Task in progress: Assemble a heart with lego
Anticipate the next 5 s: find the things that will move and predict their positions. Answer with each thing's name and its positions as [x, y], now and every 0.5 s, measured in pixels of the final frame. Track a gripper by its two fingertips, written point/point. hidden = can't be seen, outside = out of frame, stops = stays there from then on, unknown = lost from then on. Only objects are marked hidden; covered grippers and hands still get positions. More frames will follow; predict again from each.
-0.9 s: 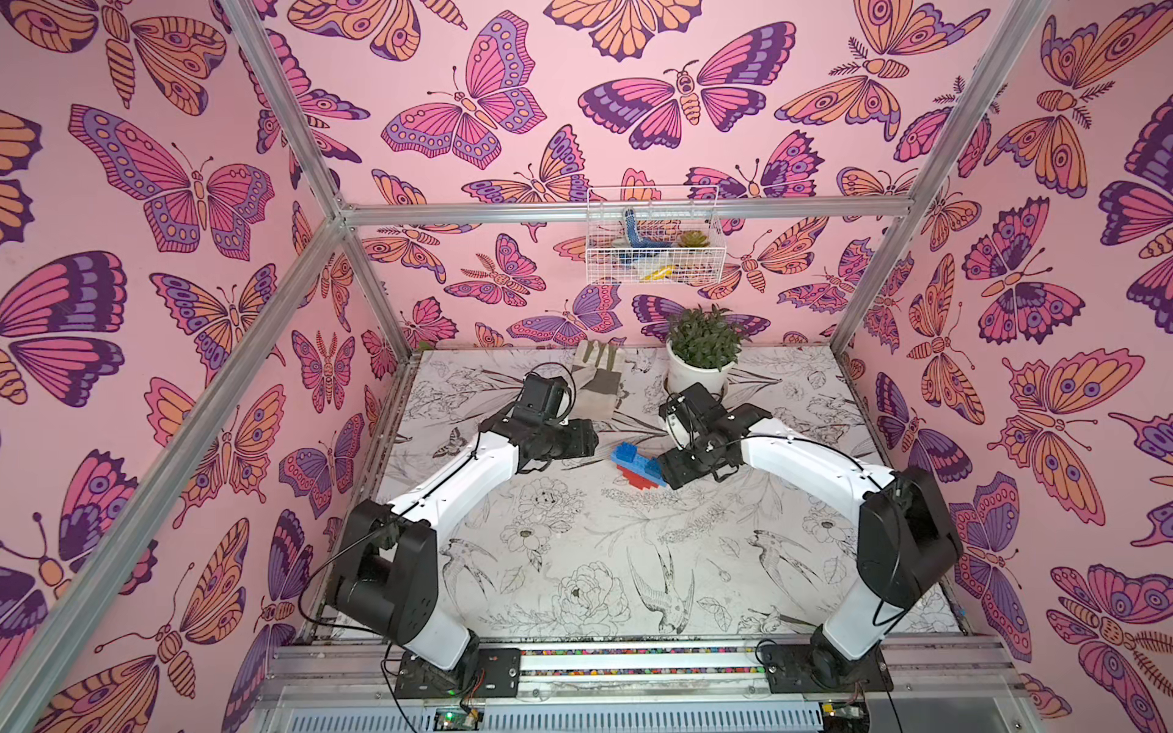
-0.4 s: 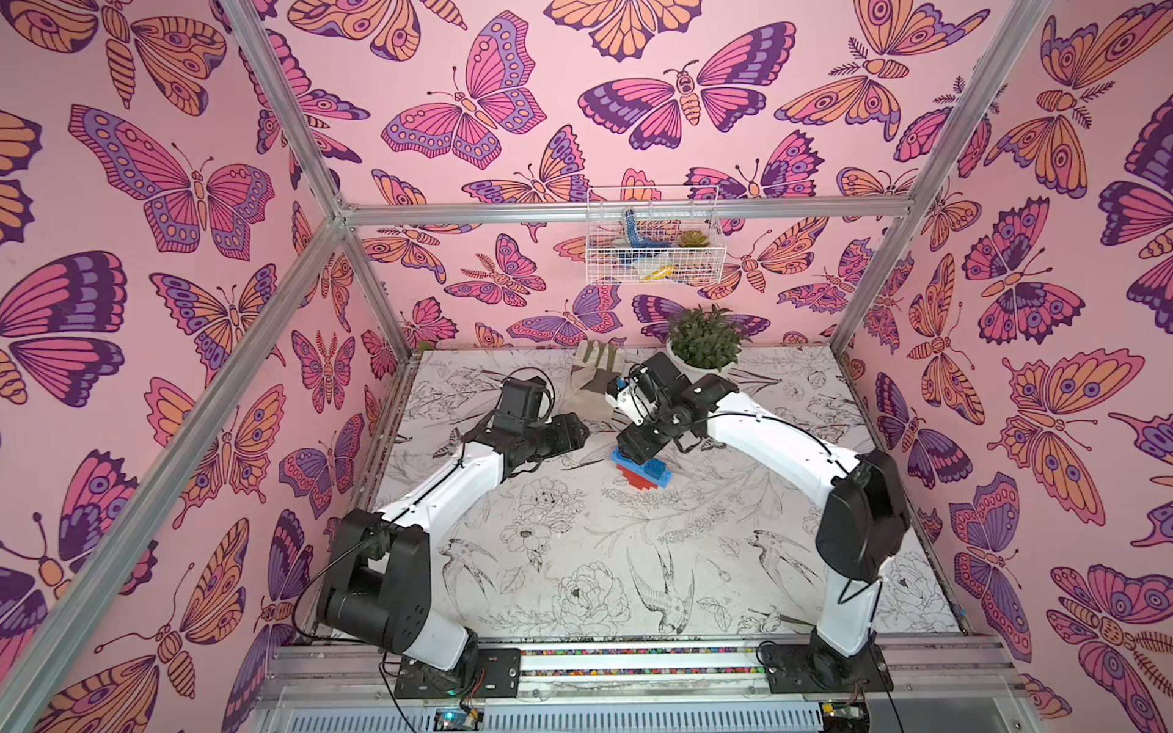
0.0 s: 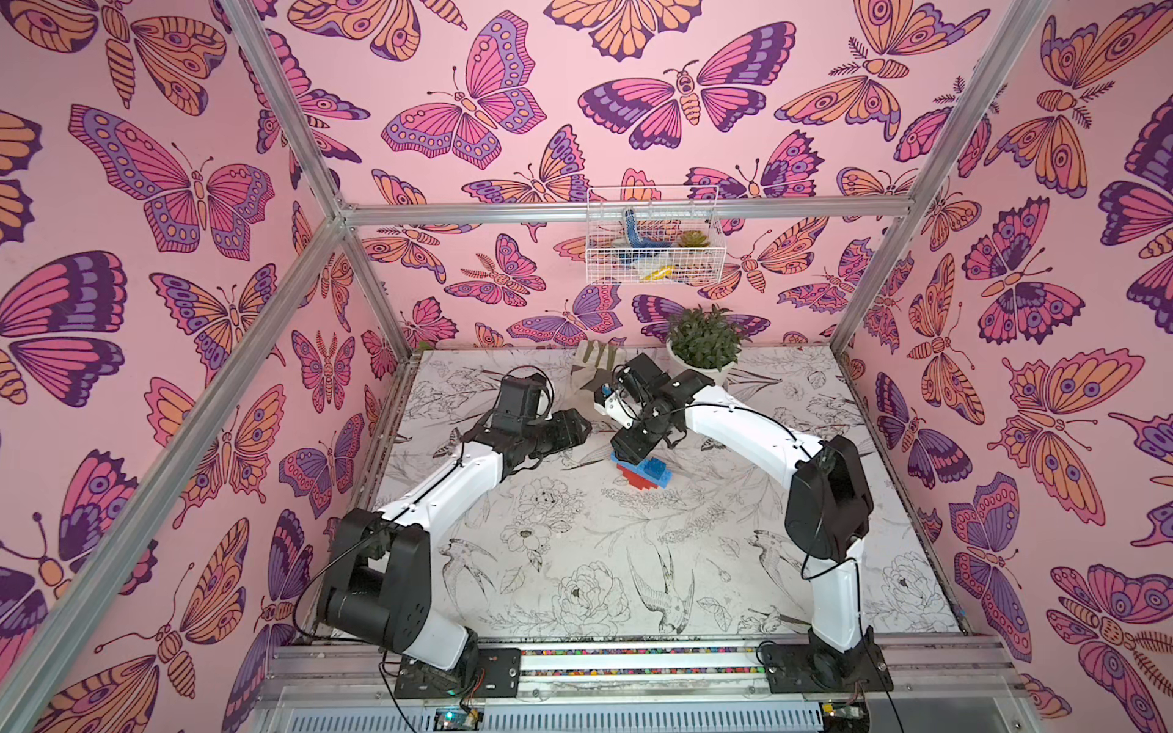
robot's left gripper: [566, 436]/[591, 427] [567, 437]/[592, 427] [567, 438]/[591, 428] [568, 440]/[592, 430] [567, 441]/[592, 430] [573, 453]/[602, 436] [602, 462]/[628, 445] [617, 459]/[635, 444] stops
robot's right gripper: [616, 458]/[633, 440] [618, 462]/[630, 447] [620, 459]/[628, 448] [621, 460]/[630, 450] [620, 462]/[632, 449] [633, 459]/[652, 442] [661, 466]/[683, 457] stops

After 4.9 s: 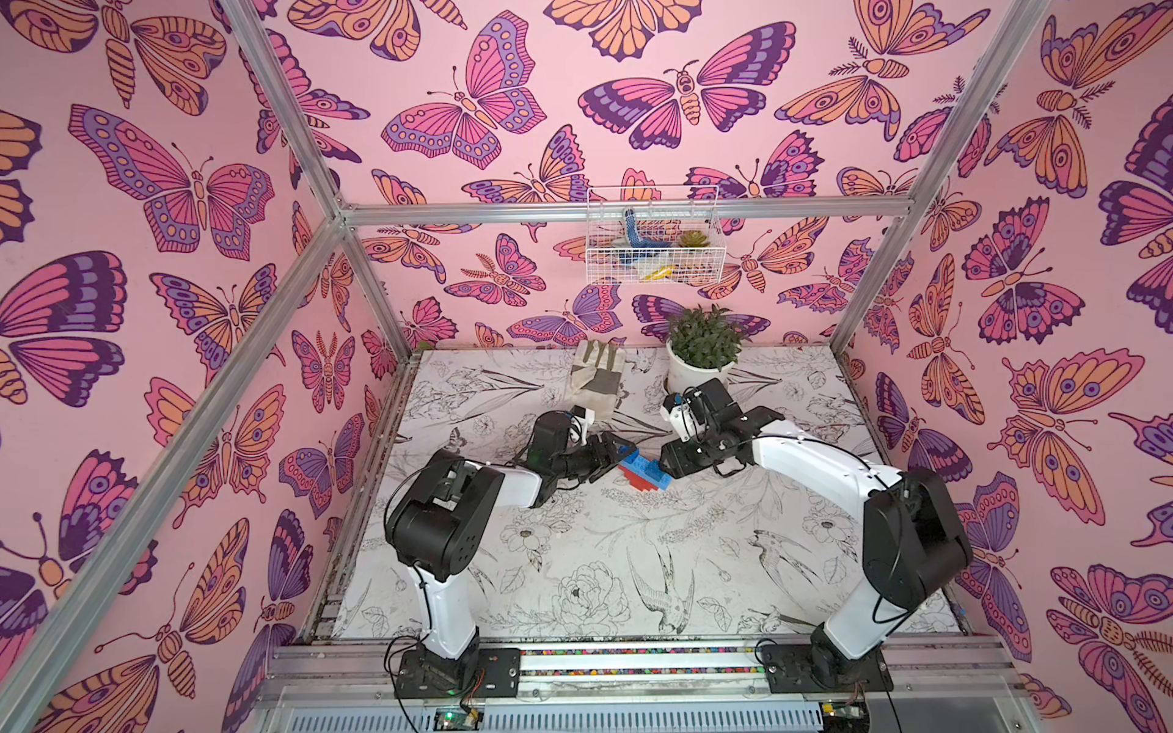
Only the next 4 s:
red and blue lego assembly: [643, 471] [643, 469] [644, 469] [645, 471] [640, 471] [630, 476] [620, 482] [625, 487] [627, 493]
robot's left gripper: [621, 462]/[637, 449] [621, 462]/[636, 449] [623, 460]/[636, 450] [619, 466]/[638, 451] [598, 454]/[624, 436] [581, 451]/[610, 435] [567, 453]/[598, 437] [549, 453]/[584, 439] [519, 446]/[558, 433]
robot's right gripper: [660, 467]/[680, 459] [659, 465]/[679, 458] [657, 465]/[678, 458] [652, 466]/[675, 458] [651, 477]/[676, 464] [648, 485]/[662, 475] [630, 492]/[639, 487] [632, 495]/[643, 497] [656, 477]/[686, 480]

